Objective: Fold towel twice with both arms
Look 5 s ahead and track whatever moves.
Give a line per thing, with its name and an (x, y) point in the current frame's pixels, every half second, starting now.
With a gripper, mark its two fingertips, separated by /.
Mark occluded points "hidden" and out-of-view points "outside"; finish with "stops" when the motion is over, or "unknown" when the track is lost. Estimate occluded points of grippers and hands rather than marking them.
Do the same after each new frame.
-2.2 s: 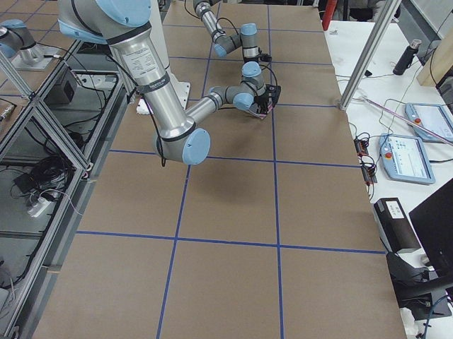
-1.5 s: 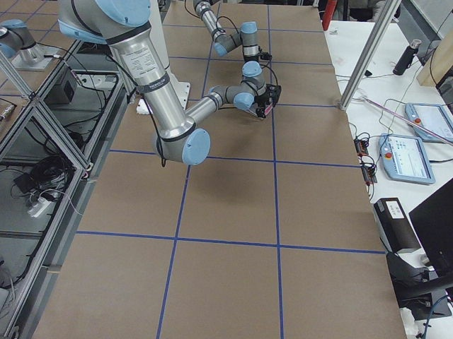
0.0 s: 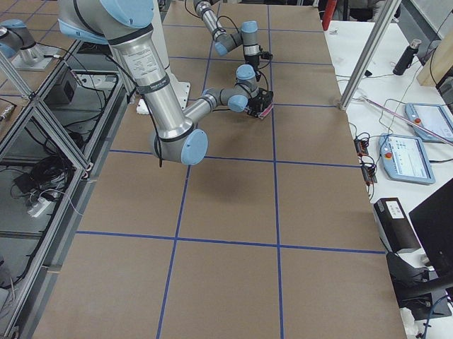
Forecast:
robot's right gripper: (260, 111)/(257, 117) (259, 113)/(258, 114) (259, 113)/(259, 113) (260, 112)/(260, 112) (263, 112)/(263, 112) (266, 111)/(265, 111) (268, 106)/(268, 106) (270, 107)/(270, 107) (273, 110)/(273, 110) (274, 114)/(274, 114) (277, 109)/(274, 117)

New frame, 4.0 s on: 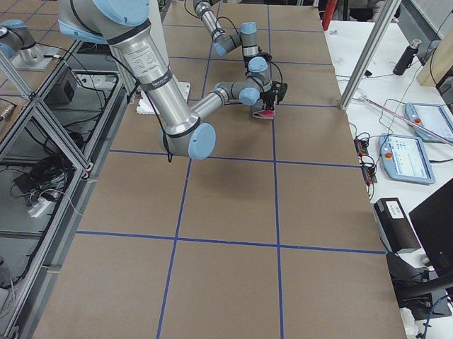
robot's left gripper: (254, 90)/(254, 90) (254, 90)/(254, 90) (255, 90)/(255, 90) (265, 76)/(265, 76) (269, 55)/(272, 56) (265, 34)/(266, 38) (262, 14)/(259, 21) (257, 6)/(255, 12) (251, 2)/(251, 7) stops
robot's right gripper: (273, 110)/(273, 110) (274, 114)/(274, 114) (277, 109)/(274, 117) (279, 108)/(273, 122) (278, 125)/(273, 140) (279, 152)/(278, 169) (274, 180)/(277, 199) (261, 198)/(265, 220) (260, 199)/(264, 221) (257, 200)/(260, 222) (256, 200)/(259, 222)

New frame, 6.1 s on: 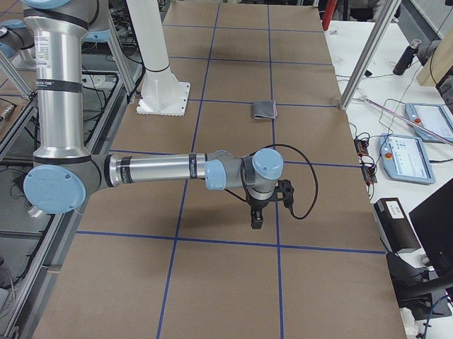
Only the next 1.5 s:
robot's right gripper: (253, 201)/(255, 224) (250, 205)/(252, 228) (247, 207)/(248, 230) (243, 208)/(244, 231)

